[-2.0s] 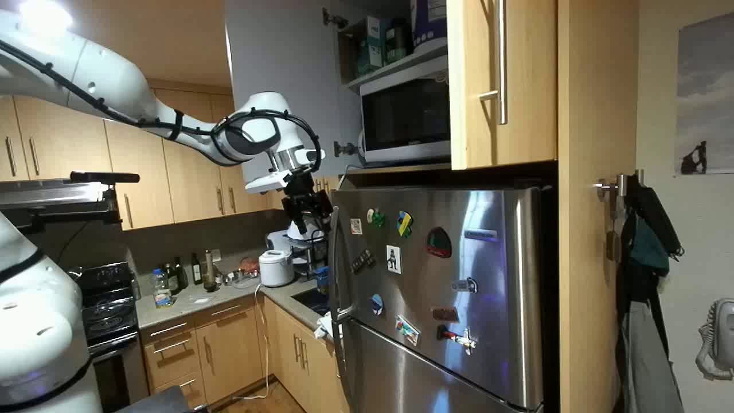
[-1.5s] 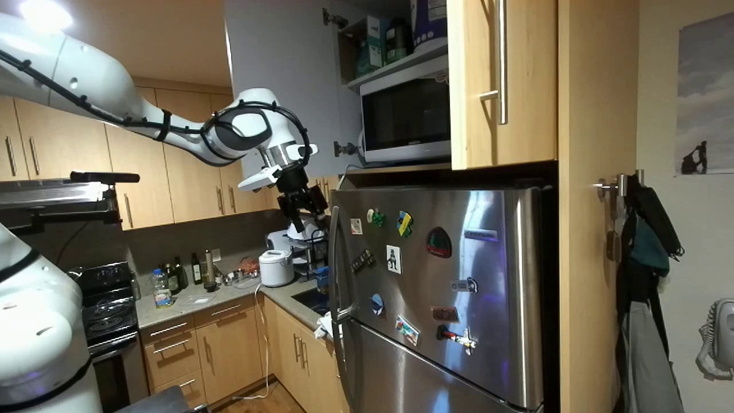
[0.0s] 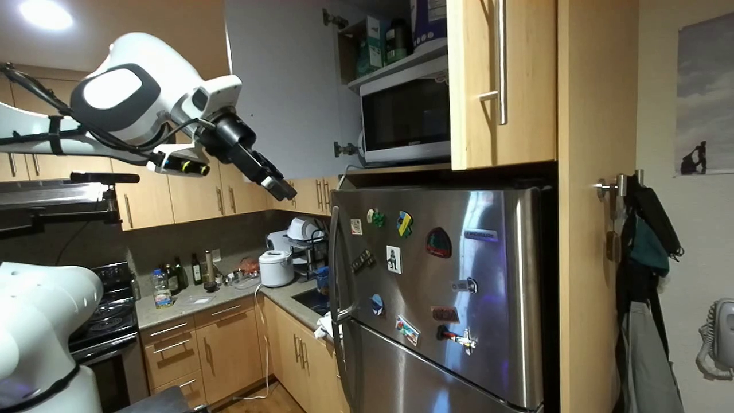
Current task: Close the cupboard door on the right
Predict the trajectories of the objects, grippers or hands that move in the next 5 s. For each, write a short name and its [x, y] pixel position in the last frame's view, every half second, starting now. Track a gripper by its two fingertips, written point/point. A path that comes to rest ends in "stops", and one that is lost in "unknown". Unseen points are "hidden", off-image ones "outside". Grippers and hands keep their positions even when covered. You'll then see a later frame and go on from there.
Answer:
gripper: [286, 197]/[293, 197] [306, 185]/[319, 183] [320, 155]/[337, 154] [323, 158]/[339, 156] [343, 139]/[356, 137] [369, 116]/[382, 118] [409, 109]/[403, 122] [430, 95]/[409, 114] [446, 82]/[411, 105] [474, 63]/[430, 90] [497, 56]/[451, 81]

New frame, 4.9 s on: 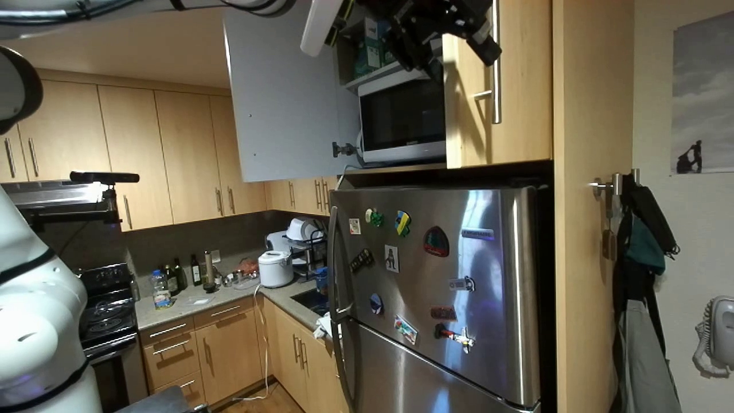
wooden cupboard door with metal handle: [502, 78] [507, 78] [506, 78] [504, 78] [499, 78] [491, 78] [474, 79] [462, 79] stops
gripper: [495, 58]/[449, 83] [501, 61]/[474, 75] [510, 52]/[470, 75] [500, 64]/[477, 76] [489, 68]/[469, 79] [476, 71]/[455, 86] [428, 88]/[409, 107] [400, 107]/[383, 124] [395, 117]/[379, 133] [390, 120]/[373, 138] [372, 135]/[357, 151]

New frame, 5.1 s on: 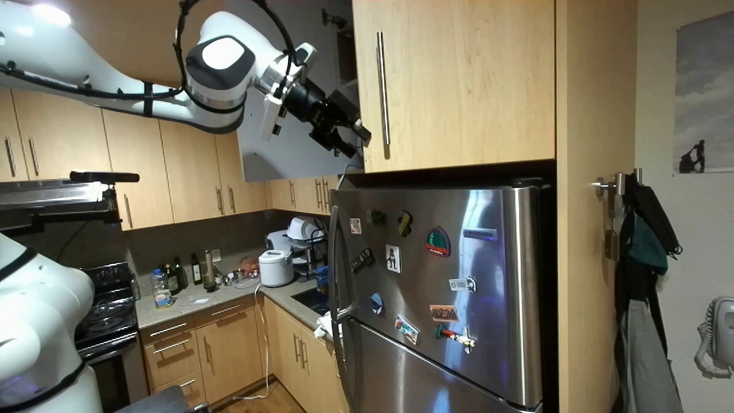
gripper: [369, 138]/[354, 155] [364, 144]/[350, 160] [374, 150]/[361, 162] [375, 156]/[368, 161] [375, 156]/[368, 161] [372, 157]/[367, 161] [372, 157]/[368, 162] [372, 129]/[362, 144] [373, 126]/[363, 143] [377, 132]/[368, 146] [377, 133]/[368, 146]

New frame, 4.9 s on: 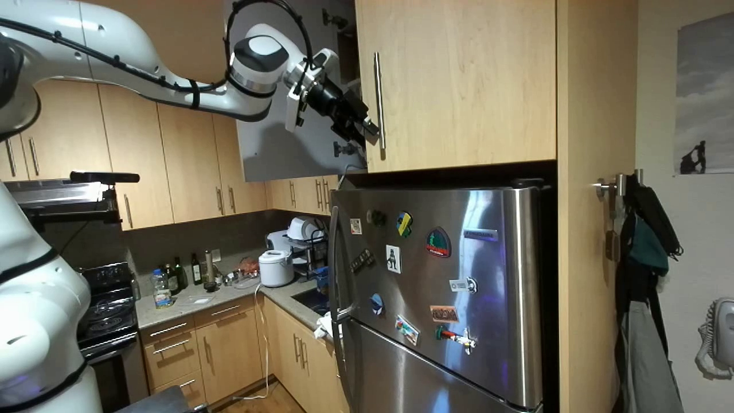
gripper: [377, 133]/[368, 146] [375, 140]/[370, 147] [375, 140]/[370, 147] [376, 140]/[371, 148] [379, 151]/[369, 166] [374, 201]/[369, 208] [375, 207]/[374, 208] [388, 190]/[388, 191] [389, 182]/[389, 183] [387, 174]/[386, 175] [381, 175]/[380, 176]

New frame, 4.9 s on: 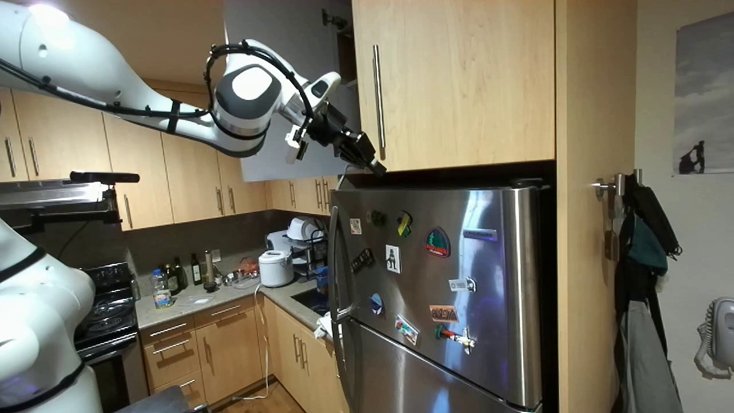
wooden cupboard door with metal handle: [455, 79] [456, 79] [457, 79] [458, 79] [461, 79] [463, 79] [466, 79] [471, 79] [476, 79] stops
gripper: [384, 173]/[384, 173] [374, 180]/[373, 180] [382, 164]/[381, 164] [386, 154]/[385, 155] [384, 150]/[383, 150] [386, 147]/[385, 148] [386, 145]/[385, 145] [396, 144]/[395, 144] [398, 143]/[397, 143] [399, 144]/[398, 144] [408, 142]/[407, 142]

